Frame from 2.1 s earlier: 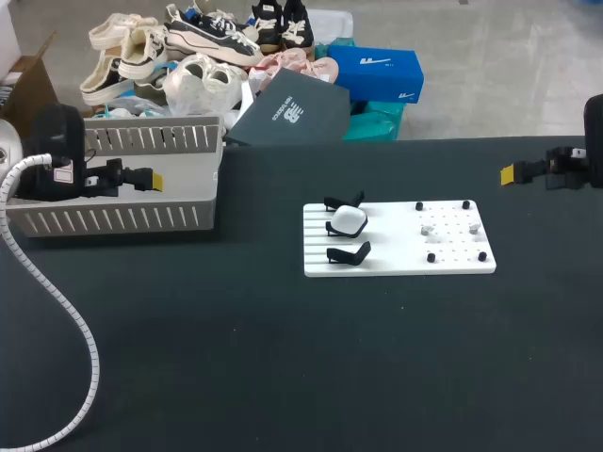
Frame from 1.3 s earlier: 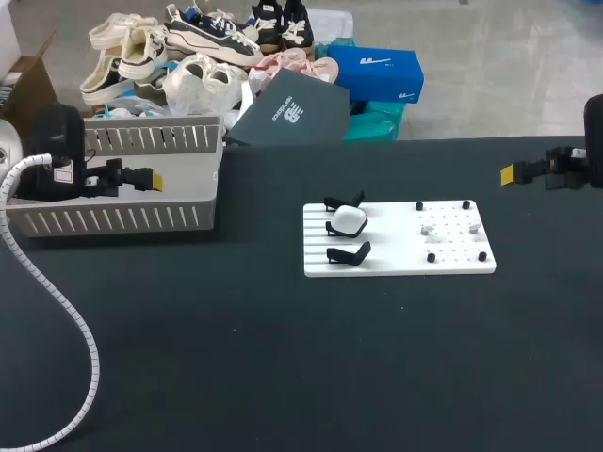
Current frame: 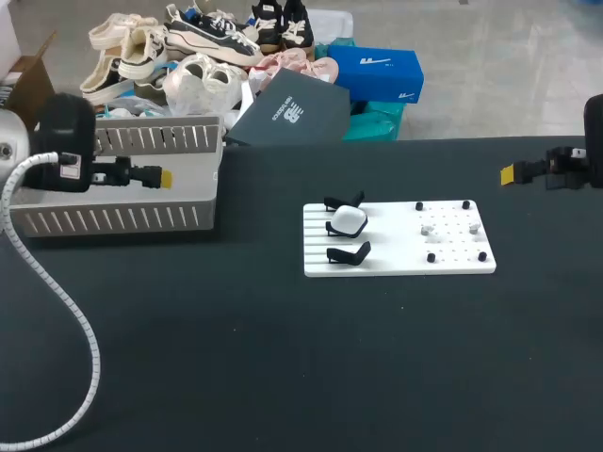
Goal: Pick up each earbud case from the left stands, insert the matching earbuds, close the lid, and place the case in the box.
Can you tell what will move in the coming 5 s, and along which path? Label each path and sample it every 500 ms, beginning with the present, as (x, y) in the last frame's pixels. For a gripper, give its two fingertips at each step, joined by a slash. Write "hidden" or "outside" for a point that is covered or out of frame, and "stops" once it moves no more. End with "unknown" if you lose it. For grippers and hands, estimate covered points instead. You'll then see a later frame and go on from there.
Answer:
robot's left gripper: (128, 180)/(170, 181) (159, 142)/(189, 167) (206, 147)/(214, 189) (253, 169)/(254, 208) (279, 191)/(281, 222) (294, 202)/(297, 226) (307, 207)/(309, 227) (315, 210)/(316, 229) (324, 211)/(325, 234) (332, 214)/(333, 234) (336, 216)/(337, 233)

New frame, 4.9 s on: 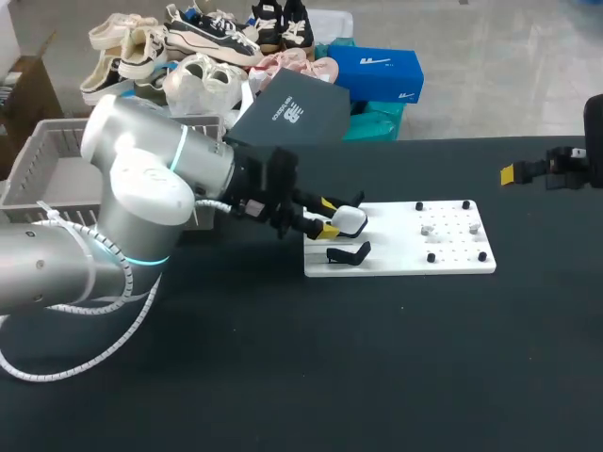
white earbud case: (349, 219) (349, 219) (349, 219) (349, 219) (349, 218) (348, 214) (346, 201) (353, 204) (360, 208) (362, 209) (365, 209)
robot's left gripper: (335, 216)/(337, 234) (339, 218)/(341, 234) (344, 218)/(345, 234) (343, 219)/(345, 232) (345, 218)/(347, 230) (343, 217)/(345, 227) (343, 202)/(343, 213) (351, 202)/(351, 214) (361, 208)/(361, 222) stops

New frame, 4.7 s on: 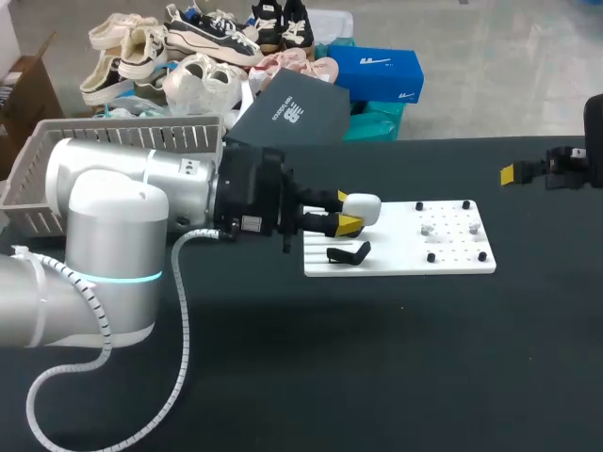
white earbud case: (362, 209) (368, 210) (374, 210) (379, 211) stops
robot's left gripper: (360, 209)/(361, 222) (363, 213)/(365, 226) (374, 210)/(375, 223) (378, 211)/(379, 223) stops
robot's right gripper: (506, 179)/(546, 183) (506, 179)/(546, 183) (506, 179)/(546, 183) (484, 199)/(522, 191) (458, 221)/(492, 203) (424, 223)/(458, 205) (403, 223)/(439, 206) (392, 221)/(428, 204) (388, 219)/(426, 203) (390, 217)/(428, 202) (389, 211)/(428, 196)

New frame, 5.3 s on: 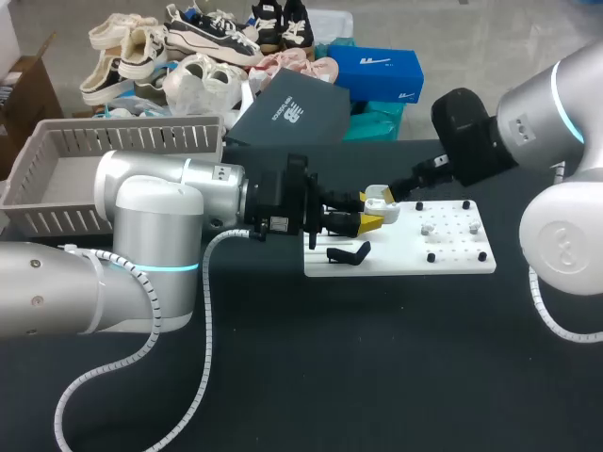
robot's right gripper: (389, 198)/(428, 182) (440, 189)/(481, 170) (459, 217)/(502, 195) (466, 228)/(497, 211) (468, 230)/(494, 217) (469, 230)/(491, 219) (471, 230)/(489, 222) (471, 231)/(487, 223) (476, 229)/(484, 226) (478, 216)/(486, 213) (459, 188)/(467, 184)

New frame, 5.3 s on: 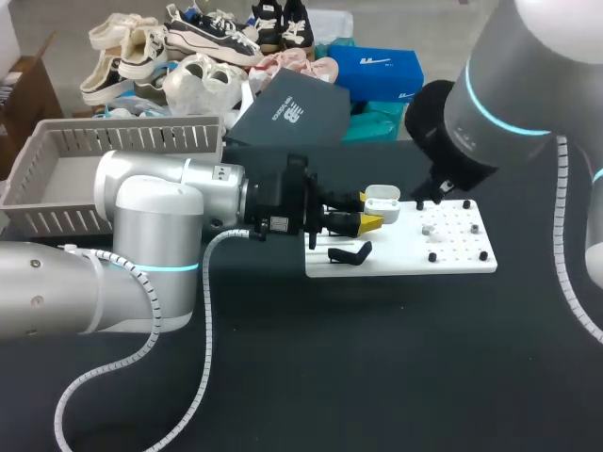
white earbud: hidden hidden hidden (416, 192) (419, 195) (416, 190) (401, 187) (399, 187) (397, 186) (394, 191) (391, 192)
robot's right gripper: (438, 195)/(446, 189) (410, 209)/(418, 204) (407, 202)/(416, 197) (414, 187)/(424, 185) (419, 197)/(429, 196) (411, 193)/(422, 195) (399, 189)/(410, 189) (398, 188)/(409, 189) (398, 185)/(408, 186) (394, 193)/(405, 195) (390, 193)/(400, 195)

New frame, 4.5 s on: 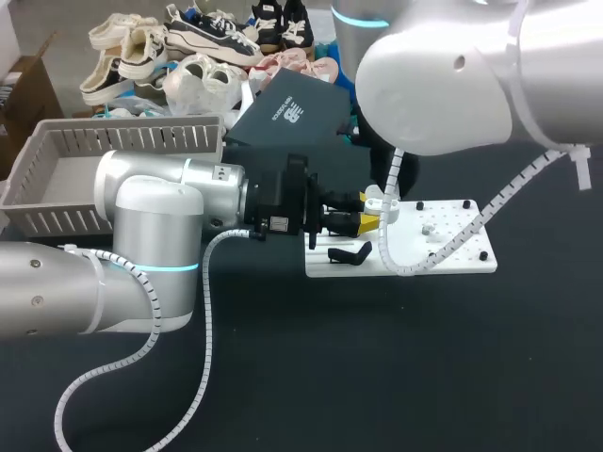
white earbud: (394, 191) (391, 192) (390, 194) (389, 195) (390, 197) (390, 201) stops
robot's right gripper: (394, 193)/(404, 195) (390, 193)/(400, 195) (390, 196)/(400, 198) (389, 198)/(398, 200) (389, 200)/(399, 202) (385, 201)/(404, 204) (387, 179)/(405, 184) (432, 174)/(455, 181) (452, 197)/(476, 204) (442, 212)/(471, 220) (428, 209)/(456, 223)

